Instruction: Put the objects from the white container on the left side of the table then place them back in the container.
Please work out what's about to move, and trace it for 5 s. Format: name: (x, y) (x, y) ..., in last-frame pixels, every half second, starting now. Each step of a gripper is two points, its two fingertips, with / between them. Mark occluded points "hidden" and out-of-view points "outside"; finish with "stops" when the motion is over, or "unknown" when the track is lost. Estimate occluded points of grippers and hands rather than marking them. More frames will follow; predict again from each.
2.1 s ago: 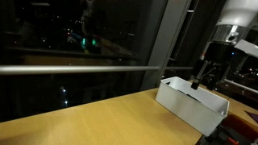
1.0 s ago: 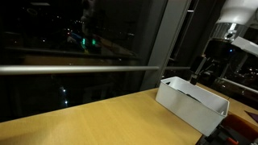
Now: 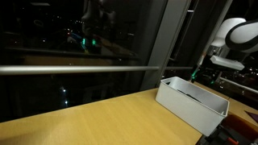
dark blue cloth: (189, 103) (188, 103) (188, 104) (188, 105) (190, 100) (186, 84) (157, 71) (129, 88) (130, 107) (130, 115) (130, 118)
red plush radish with green leaves: hidden hidden hidden hidden (200, 95) (191, 67) (170, 45) (154, 49) (148, 81) (158, 109) (167, 127)
gripper: (207, 86)/(193, 83) (202, 105)/(188, 102) (197, 119)/(186, 117) (191, 118)/(187, 117) (199, 97)/(195, 96) (188, 65)/(184, 64) (165, 46)/(161, 45) (149, 47)/(144, 46) (151, 84)/(147, 83) (159, 103)/(149, 102) (177, 90)/(158, 87)

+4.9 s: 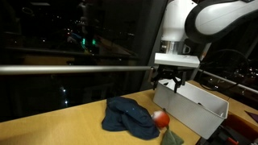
brown plush moose: (199, 113) (199, 113) (199, 113) (199, 113) hidden hidden hidden (201, 87) (190, 59) (160, 56) (146, 88)
white plastic container: (191, 107) (191, 107) (191, 107) (191, 107) (190, 106) (188, 105) stops
gripper: (174, 92)/(155, 89) (197, 87)/(178, 83) (206, 95)/(188, 91) (207, 115)/(191, 109) (207, 125)/(193, 120) (200, 123)/(195, 121) (196, 113)/(196, 113) (200, 91)/(200, 91) (190, 57)/(190, 57) (153, 58)/(153, 58) (144, 96)/(144, 96)

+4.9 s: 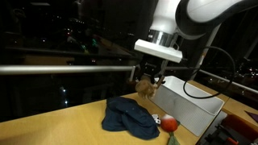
brown plush moose: (145, 87) (148, 91) (139, 123) (138, 123) stops
gripper: (143, 90)/(143, 90) (151, 96)/(146, 94) (169, 90)/(152, 85) (184, 90)/(165, 85) (196, 86)/(180, 81) (196, 92)/(181, 87) (194, 104)/(180, 99) (191, 114)/(179, 110) (185, 110)/(181, 108) (187, 91)/(186, 91) (190, 66)/(190, 66)

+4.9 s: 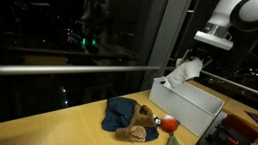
brown plush moose: (137, 124) (137, 124) (137, 124) hidden hidden hidden hidden (137, 125) (137, 125) (137, 123) (140, 117)
white towel: (183, 73) (164, 84) (145, 94) (141, 114) (139, 122) (139, 122) (140, 122) (141, 123) (140, 122) (138, 121) (140, 114)
gripper: (191, 69)/(191, 69) (171, 55)/(171, 55) (153, 88)/(153, 88) (157, 94)/(149, 91) (163, 86)/(144, 81) (161, 88)/(142, 83) (155, 101)/(136, 97) (155, 113)/(138, 110) (153, 115)/(137, 113) (149, 116)/(139, 114) (148, 110)/(142, 109)

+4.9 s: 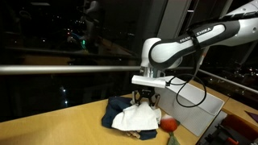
brown plush moose: (137, 120) (156, 97) (183, 82) (204, 80) (206, 84) (204, 85) hidden hidden hidden hidden hidden
white towel: (137, 118) (156, 93) (183, 77) (205, 75) (208, 80) (203, 91) (198, 107) (196, 112) stops
gripper: (148, 112)/(141, 111) (163, 89)/(157, 87) (191, 73)/(185, 70) (220, 74)/(212, 71) (217, 81)/(210, 78) (215, 80)/(208, 78) (215, 82)/(201, 77) (195, 79)/(178, 71) (176, 96)/(157, 88) (172, 115)/(154, 109) (185, 119)/(167, 116)

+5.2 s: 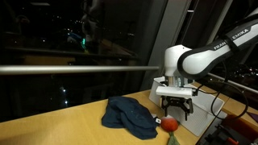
red plush radish with green leaves: (170, 129) (169, 129) (169, 130) (168, 124) (166, 107) (186, 80) (203, 82) (194, 95) (189, 105) stops
gripper: (186, 119)/(167, 116) (180, 122)/(162, 118) (176, 128)/(159, 123) (171, 130)/(162, 127) (166, 104)/(162, 103) (189, 74)/(185, 73) (208, 76)/(204, 75) (211, 77)/(198, 73) (192, 62)/(174, 55) (158, 70)/(142, 64) (137, 93)/(122, 87)

